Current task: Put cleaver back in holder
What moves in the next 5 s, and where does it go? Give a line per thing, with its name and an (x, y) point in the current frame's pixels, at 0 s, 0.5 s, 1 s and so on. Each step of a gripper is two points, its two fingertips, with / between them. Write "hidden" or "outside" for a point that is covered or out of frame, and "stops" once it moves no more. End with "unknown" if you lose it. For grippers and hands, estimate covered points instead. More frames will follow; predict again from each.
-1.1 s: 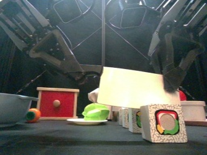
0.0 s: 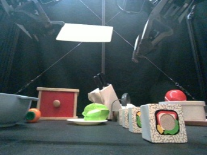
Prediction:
toy cleaver with black handle: (81, 32) (78, 45) (78, 58) (82, 70) (82, 74) (83, 79) (83, 80) (84, 80) (85, 80) (86, 80) (88, 81)
left gripper: (55, 30)/(57, 28) (58, 39)/(61, 37) (63, 52)/(66, 50) (68, 62)/(71, 60) (69, 66)/(72, 64) (70, 71)/(73, 69) (71, 72)/(74, 69) (72, 71)/(76, 69) (74, 71)/(78, 68) (76, 70)/(80, 68) (80, 71)/(83, 69)
right gripper: (136, 63)/(133, 61) (118, 68)/(116, 66) (119, 82)/(117, 80) (118, 89)/(116, 87) (117, 93)/(115, 91) (117, 98)/(114, 95) stops

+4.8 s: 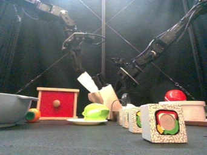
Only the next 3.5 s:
toy cleaver with black handle: (86, 81) (90, 82) (90, 84) (94, 88) (96, 90) (96, 92) (94, 92) (93, 92)
left gripper: (78, 71)/(82, 69) (82, 72)/(85, 70) (83, 73)/(87, 72) (88, 77)/(92, 76) (92, 79)/(96, 77) (92, 77)/(98, 75) (89, 69)/(94, 66) (76, 62)/(79, 57)

